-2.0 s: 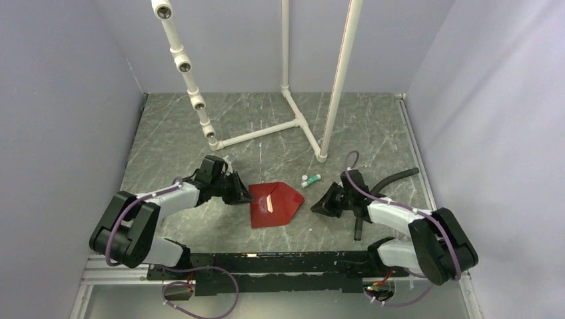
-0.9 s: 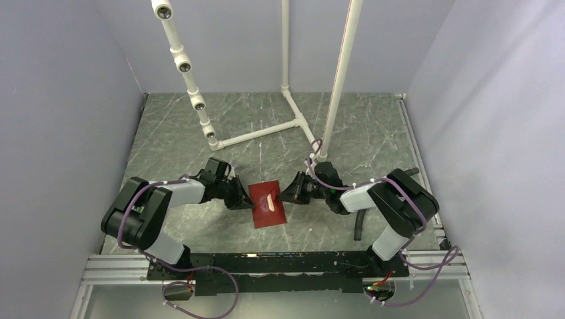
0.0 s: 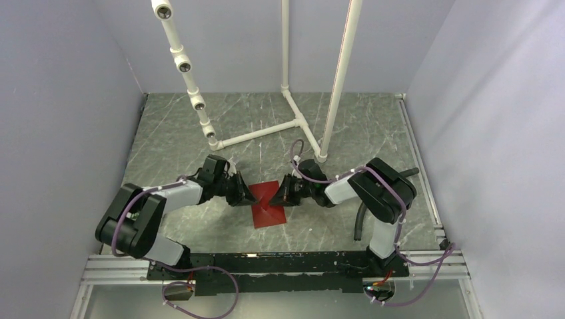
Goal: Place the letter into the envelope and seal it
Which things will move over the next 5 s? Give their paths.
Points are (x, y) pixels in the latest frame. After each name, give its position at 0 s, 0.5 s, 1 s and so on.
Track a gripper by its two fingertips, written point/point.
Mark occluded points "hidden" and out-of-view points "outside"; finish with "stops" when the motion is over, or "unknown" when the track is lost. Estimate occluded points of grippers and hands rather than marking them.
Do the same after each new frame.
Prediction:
robot's left gripper: (257, 202)/(257, 202) (266, 198)/(266, 198) (263, 207)/(263, 207) (263, 207)/(263, 207) (253, 208)/(253, 208) (252, 208)/(253, 208) (245, 199)/(245, 199) (247, 197)/(247, 197) stops
robot's right gripper: (269, 203)/(270, 203) (269, 202)/(270, 203) (272, 201)/(273, 201) (268, 200)/(269, 200) (262, 200)/(263, 200) (255, 204)/(255, 204) (254, 203)/(255, 203) (254, 194)/(255, 194) (258, 200)/(258, 200) (255, 200)/(255, 200) (265, 188)/(265, 188)

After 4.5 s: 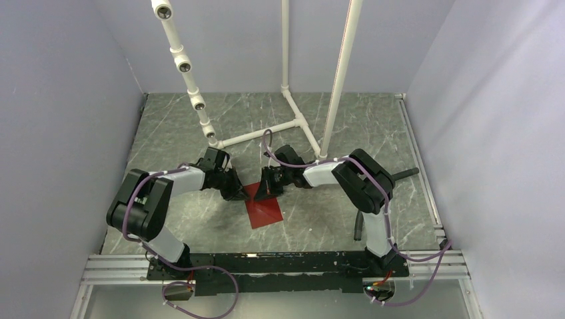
robot's left gripper: (249, 198)/(249, 198) (250, 198)/(251, 198) (252, 198)/(252, 198) (252, 198)/(252, 198) (252, 198)/(252, 198) (252, 198)/(252, 198) (252, 198)/(252, 198) (252, 198)/(253, 198) (242, 189)/(248, 186) (224, 174)/(242, 166) (221, 177)/(241, 167)
robot's right gripper: (255, 199)/(255, 199) (265, 188)/(265, 188) (259, 198)/(259, 198) (256, 204)/(256, 205) (260, 203)/(260, 203) (259, 200)/(259, 200) (263, 204)/(263, 204) (278, 208)/(279, 208) (303, 189)/(306, 189) (313, 173)/(325, 177) (313, 175)/(324, 180)

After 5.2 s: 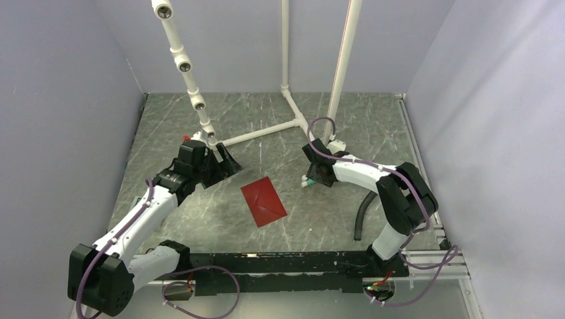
green and white glue stick: (312, 181) (313, 186) (315, 190) (311, 190) (304, 186) (297, 182) (289, 176) (288, 175) (288, 174) (286, 174) (284, 157)
robot's left gripper: (222, 177)/(241, 167) (222, 179)/(241, 169) (226, 179)/(244, 169) (245, 178)/(261, 173) (280, 183)/(292, 181) (293, 179)/(295, 178) (291, 178)/(291, 178) (290, 175)/(291, 175) (289, 174)/(290, 174) (289, 179)/(288, 180) (286, 154)/(287, 155)
robot's right gripper: (314, 176)/(325, 181) (319, 178)/(325, 181) (319, 181)/(323, 183) (316, 183)/(320, 185) (300, 168)/(303, 170) (293, 164)/(295, 165) (287, 157)/(298, 161) (283, 157)/(292, 160) (287, 162)/(288, 162) (286, 168)/(286, 165) (284, 133)/(300, 134)

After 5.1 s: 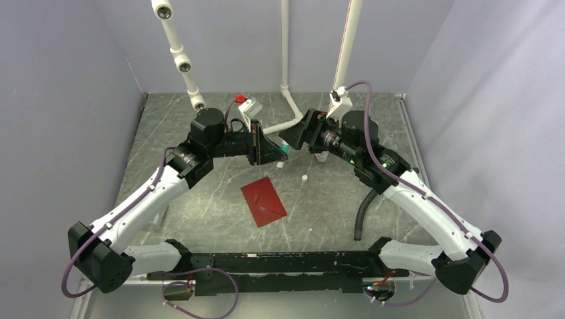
green and white glue stick: (283, 154) (284, 154) (285, 152) (286, 150) (287, 149) (287, 149) (285, 159) (281, 166) (279, 154) (276, 152) (275, 160)
robot's left gripper: (286, 154)/(287, 155) (286, 155)/(287, 156) (286, 156)/(286, 157) (286, 172)/(285, 174) (289, 150)/(290, 151) (289, 151)/(290, 152) (289, 155)/(289, 156) (282, 175)/(281, 177) (284, 153)/(284, 154) (280, 152)/(281, 153) (276, 163)/(276, 165)
robot's right gripper: (282, 132)/(299, 134) (278, 134)/(291, 135) (284, 139)/(285, 139) (285, 157)/(284, 155) (285, 128)/(297, 128) (283, 131)/(292, 133) (282, 140)/(284, 139) (277, 167)/(276, 158) (276, 136)/(283, 134) (277, 138)/(279, 138) (273, 152)/(274, 143)

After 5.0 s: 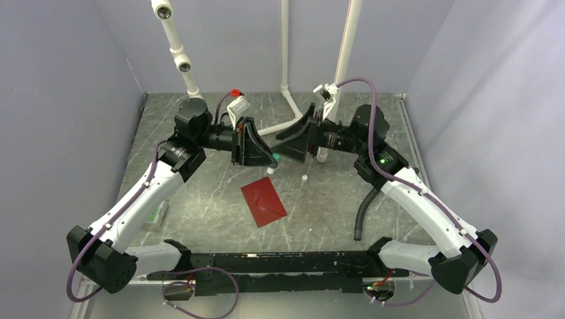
green and white glue stick: (275, 160) (268, 136) (265, 127) (263, 126) (263, 141) (262, 161) (246, 162) (225, 159) stops
robot's left gripper: (278, 160)/(277, 161) (269, 132)/(270, 132) (267, 128)/(268, 127) (264, 128)/(266, 128) (257, 139)/(269, 134) (261, 167)/(266, 164) (262, 170)/(263, 169) (227, 164)/(231, 162) stops
robot's right gripper: (272, 146)/(277, 135) (270, 149)/(286, 146) (259, 139)/(274, 136) (260, 138)/(262, 137) (264, 155)/(266, 151) (265, 170)/(266, 166) (266, 175)/(267, 171) (276, 166)/(289, 159) (300, 177)/(310, 175) stops

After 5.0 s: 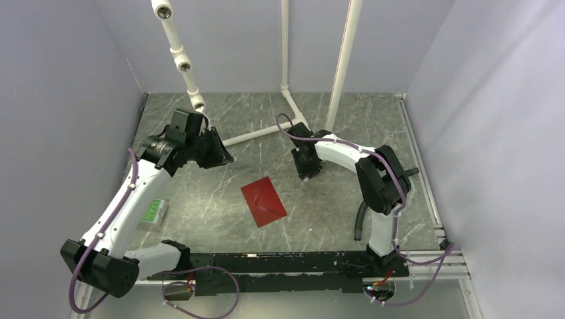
green and white glue stick: (226, 157) (233, 156) (249, 150) (259, 145) (259, 147) (258, 147) (255, 143) (252, 140) (249, 141) (247, 145) (250, 158)
small white cap: (305, 179) (305, 180) hidden (279, 158) (277, 152) (273, 147) (271, 143) (267, 139) (263, 140) (259, 144) (258, 158)
robot's left gripper: (228, 161)/(232, 159) (229, 163)/(233, 161) (255, 150)/(258, 149) (261, 147)/(262, 148) (260, 151)/(261, 151) (260, 152)/(261, 153) (260, 148)/(260, 149) (258, 139)/(258, 141) (257, 139)/(256, 142) (257, 149)/(256, 152) (258, 164)/(256, 166)
robot's right gripper: (303, 178)/(310, 177) (304, 177)/(306, 177) (279, 148)/(281, 146) (277, 161)/(277, 158) (276, 153)/(277, 150) (273, 151)/(274, 148) (270, 148)/(270, 145) (263, 139)/(263, 137) (259, 137)/(259, 136) (255, 148)/(254, 147) (254, 162)/(254, 162)

